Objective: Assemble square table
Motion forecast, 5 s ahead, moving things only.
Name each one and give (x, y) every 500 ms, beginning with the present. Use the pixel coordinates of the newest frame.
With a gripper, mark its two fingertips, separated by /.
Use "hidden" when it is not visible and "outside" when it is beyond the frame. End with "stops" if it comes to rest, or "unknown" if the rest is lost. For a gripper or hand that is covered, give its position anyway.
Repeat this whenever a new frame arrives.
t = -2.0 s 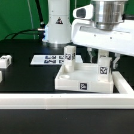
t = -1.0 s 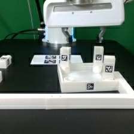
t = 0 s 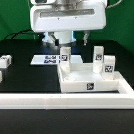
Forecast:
gripper: (58, 46)/(80, 45) (43, 46)/(65, 45) (19, 47)/(40, 46) (10, 48)/(31, 48) outside/(14, 52) outside/(10, 54) outside/(8, 54) outside/(11, 58) outside/(11, 58) outside/(11, 60) outside/(12, 60)

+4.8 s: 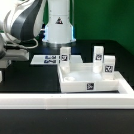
white table leg: (5, 62) (5, 62) (5, 61) (9, 53) (9, 52) (11, 49) (9, 49) (15, 50) (22, 50) (24, 51) (37, 55)
gripper: outside/(12, 60) outside/(11, 60) outside/(7, 60) (5, 50)/(13, 50) (4, 48)/(12, 48) (9, 50)/(18, 50) (6, 47)/(15, 47) (10, 46)/(20, 47) (17, 46)/(27, 47) (17, 47)/(27, 48) (33, 51)/(44, 52)

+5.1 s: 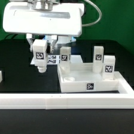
white table leg: (40, 55) (46, 55) (52, 57) (59, 59) (61, 59) (62, 60) (64, 60) (70, 60) (71, 62) (72, 64) (71, 66)
gripper: (35, 52)/(46, 53) (38, 51)/(48, 52) (43, 52)/(54, 53) (53, 55)/(65, 56) (54, 55)/(65, 56) (56, 56)/(67, 57) (55, 56)/(66, 57) (64, 57)/(75, 57) (66, 59)/(76, 59) (66, 60)/(76, 60) (65, 61)/(75, 62)

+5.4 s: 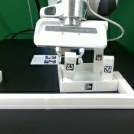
white square tabletop: (87, 78) (86, 78) (84, 79) (84, 79) (84, 79) (84, 79) (84, 79) (84, 79) (85, 79) (82, 78) (80, 78)
white table leg: (65, 60) (64, 60) (62, 60) (62, 61) (62, 61) (62, 61) (62, 61) (62, 61) (62, 61) (59, 61) (55, 62)
white table leg: (98, 59) (97, 60) (96, 60) (95, 60) (95, 60) (95, 60) (95, 60) (95, 60) (95, 60) (91, 59) (86, 59)
white table leg: (108, 69) (107, 70) (105, 70) (105, 70) (105, 70) (105, 70) (105, 70) (106, 70) (107, 70) (106, 69) (105, 67)
white table leg: (70, 68) (69, 68) (68, 68) (68, 68) (68, 68) (68, 68) (68, 68) (67, 68) (67, 68) (68, 69) (69, 69)
gripper: (64, 64)/(74, 64) (60, 65)/(70, 66) (59, 65)/(72, 66) (54, 65)/(77, 67) (55, 56)/(79, 57) (57, 60)/(81, 60) (54, 62)/(78, 60) (57, 62)/(76, 61) (61, 62)/(72, 61) (61, 62)/(72, 62) (64, 62)/(74, 63)

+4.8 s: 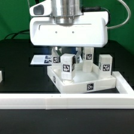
white square tabletop: (81, 78) (78, 78) (76, 78) (76, 78) (76, 78) (76, 78) (76, 78) (76, 78) (75, 78) (73, 78) (69, 79)
white table leg: (57, 62) (53, 63) (51, 64) (51, 64) (51, 64) (51, 64) (51, 64) (51, 64) (50, 63) (48, 65) (46, 67)
white table leg: (88, 59) (82, 58) (76, 58) (76, 58) (76, 58) (76, 58) (76, 58) (76, 58) (77, 58) (72, 58) (63, 59)
white table leg: (105, 68) (104, 66) (102, 64) (102, 64) (102, 64) (102, 64) (102, 64) (102, 64) (101, 65) (99, 64) (95, 62)
white table leg: (68, 69) (71, 69) (75, 69) (75, 70) (75, 70) (75, 70) (74, 70) (74, 70) (73, 70) (74, 70) (79, 70)
gripper: (63, 62)/(73, 63) (67, 62)/(76, 64) (72, 62)/(78, 64) (68, 62)/(84, 65) (65, 63)/(87, 64) (62, 64)/(86, 63) (60, 65)/(84, 62) (65, 64)/(79, 63) (66, 64)/(76, 63) (69, 64)/(80, 64) (74, 64)/(83, 65)

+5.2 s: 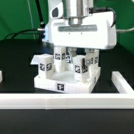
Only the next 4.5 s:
white square tabletop: (67, 79) (68, 80) (68, 80) (68, 80) (68, 80) (68, 80) (68, 80) (68, 80) (68, 81) (76, 82)
white table leg: (46, 68) (47, 68) (47, 68) (47, 68) (47, 68) (46, 68) (45, 67) (45, 67) (48, 71) (56, 73)
white table leg: (60, 59) (60, 59) (60, 59) (61, 59) (61, 59) (62, 59) (63, 59) (62, 59) (55, 61) (59, 62)
white table leg: (93, 62) (94, 62) (94, 62) (94, 62) (94, 62) (95, 63) (95, 63) (94, 63) (89, 62) (93, 62)
white table leg: (81, 70) (83, 70) (83, 71) (84, 71) (84, 71) (81, 71) (80, 72) (80, 72) (87, 72) (96, 72)
gripper: (77, 64)/(85, 65) (79, 64)/(86, 65) (73, 63)/(92, 65) (69, 66)/(94, 66) (66, 66)/(91, 64) (67, 66)/(91, 64) (73, 66)/(84, 65) (74, 65)/(85, 66) (82, 65)/(91, 66) (92, 64)/(97, 67)

